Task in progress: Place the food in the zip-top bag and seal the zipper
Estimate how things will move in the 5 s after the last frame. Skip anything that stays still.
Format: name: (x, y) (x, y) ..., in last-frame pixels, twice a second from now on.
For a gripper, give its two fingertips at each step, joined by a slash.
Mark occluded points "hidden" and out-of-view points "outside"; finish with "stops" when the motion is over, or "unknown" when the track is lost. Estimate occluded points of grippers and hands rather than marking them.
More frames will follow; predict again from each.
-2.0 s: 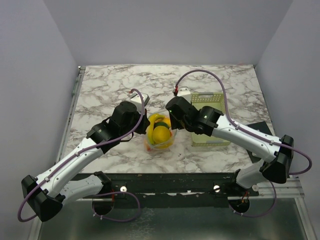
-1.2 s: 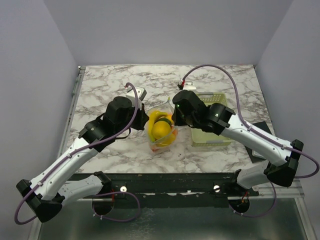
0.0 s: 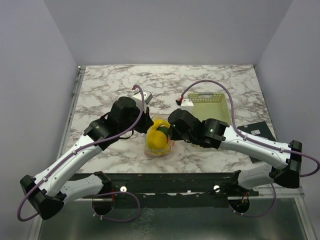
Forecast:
clear zip-top bag of fruit: (159, 136) (157, 138) (156, 139) (157, 139) (158, 139) (158, 140) (158, 141) (158, 142) (164, 144) (166, 149) (168, 152)
robot's left gripper: (154, 123)/(154, 123) (153, 123)/(153, 123) (153, 122)/(153, 123) (153, 123)/(153, 123) (153, 123)/(153, 123) (153, 125)/(153, 125) (153, 126)/(153, 126) (152, 127)/(152, 127) (147, 125)/(155, 132) (162, 124)/(167, 140) (177, 131)/(177, 147)
robot's right gripper: (169, 132)/(169, 132) (166, 140)/(167, 140) (171, 135)/(180, 135) (179, 126)/(189, 121) (179, 124)/(185, 116) (178, 131)/(179, 119) (174, 134)/(173, 126) (175, 129)/(175, 129) (178, 134)/(178, 133) (179, 146)/(179, 146) (184, 150)/(184, 150)

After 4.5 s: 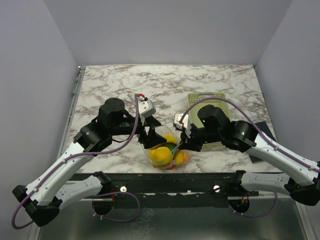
clear zip-top bag of fruit: (166, 149) (168, 152) (170, 156) (172, 158) (173, 159) (172, 159) (171, 159) (170, 159) (169, 159) (171, 159) (173, 160)
robot's left gripper: (162, 124)/(167, 140) (177, 131)/(177, 147) (189, 143)/(186, 160) (188, 142)/(187, 158) (184, 145)/(184, 151) (181, 147)/(181, 147) (179, 150)/(179, 150) (179, 149)/(179, 149) (177, 147)/(177, 147) (176, 146)/(176, 146) (176, 140)/(177, 149)
robot's right gripper: (179, 146)/(179, 146) (184, 150)/(184, 150) (185, 151)/(185, 151) (186, 151)/(186, 151) (186, 147)/(186, 147) (186, 145)/(186, 145) (186, 148)/(188, 141) (186, 154)/(188, 144) (179, 151)/(181, 141) (176, 145)/(176, 145) (177, 149)/(177, 149)

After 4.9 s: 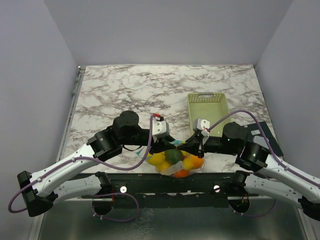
clear zip-top bag of fruit: (173, 160) (174, 163) (174, 164) (174, 164) (175, 164) (175, 163) (175, 163) (178, 163) (183, 163) (186, 161) (185, 157)
robot's left gripper: (176, 142)/(177, 147) (179, 140)/(179, 153) (181, 145)/(181, 152) (181, 148)/(181, 150) (181, 148)/(181, 149) (182, 148)/(182, 148) (182, 149)/(182, 149) (183, 148)/(183, 148) (180, 147)/(180, 148) (179, 147)/(179, 147) (171, 149)/(171, 149)
robot's right gripper: (177, 147)/(177, 147) (175, 152)/(175, 152) (175, 152)/(175, 152) (175, 152)/(175, 152) (175, 152)/(176, 149) (177, 152)/(178, 147) (178, 151)/(178, 147) (179, 149)/(179, 149) (183, 146)/(183, 146) (188, 142)/(188, 142) (196, 136)/(196, 136)

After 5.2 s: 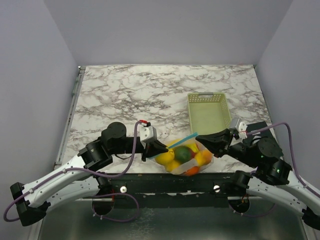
clear zip-top bag of fruit: (183, 156) (166, 158) (169, 162) (170, 164) (169, 165) (169, 162) (168, 157) (170, 152) (175, 148) (183, 144) (181, 144)
robot's left gripper: (168, 149)/(169, 150) (167, 149)/(167, 150) (170, 150)/(170, 151) (171, 153)/(171, 154) (170, 156)/(170, 156) (169, 154)/(169, 154) (164, 150)/(164, 150) (158, 149)/(158, 149) (155, 144)/(155, 144) (150, 135)/(152, 139) (150, 125)/(157, 134)
robot's right gripper: (197, 135)/(197, 135) (196, 140)/(199, 132) (185, 148)/(188, 135) (178, 155)/(179, 141) (175, 157)/(175, 148) (175, 150)/(175, 150) (178, 143)/(178, 143) (182, 136)/(182, 136) (190, 129)/(190, 129) (194, 128)/(194, 128) (191, 126)/(191, 126)

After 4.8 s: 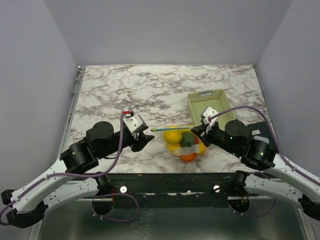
clear zip-top bag of fruit: (183, 143) (178, 144) (172, 146) (171, 143) (171, 140) (160, 123) (143, 99) (144, 101) (150, 110) (157, 118) (160, 123)
robot's left gripper: (149, 128)/(155, 136) (158, 120)/(166, 135) (168, 127)/(173, 143) (173, 136)/(173, 136) (172, 133)/(172, 133) (163, 121)/(163, 121) (142, 95)/(142, 95) (145, 101)/(145, 101) (160, 113)/(160, 113) (159, 121)/(173, 129) (163, 122)/(179, 131)
robot's right gripper: (192, 128)/(192, 128) (183, 127)/(183, 127) (175, 131)/(175, 131) (175, 132)/(175, 132) (180, 132)/(182, 127) (194, 125)/(201, 117) (200, 125)/(212, 116) (204, 125)/(217, 116) (206, 127)/(219, 118) (200, 129)/(215, 120) (194, 130)/(209, 122)

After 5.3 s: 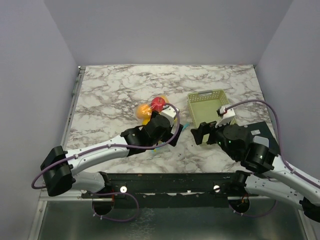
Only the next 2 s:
robot's left gripper: (163, 125)/(179, 135) (154, 113)/(172, 123) (126, 101)/(145, 105) (118, 108)/(137, 110) (115, 110)/(135, 112)
robot's right gripper: (192, 129)/(209, 124) (189, 122)/(207, 118) (206, 105)/(223, 107) (213, 110)/(230, 110) (219, 117)/(235, 114)

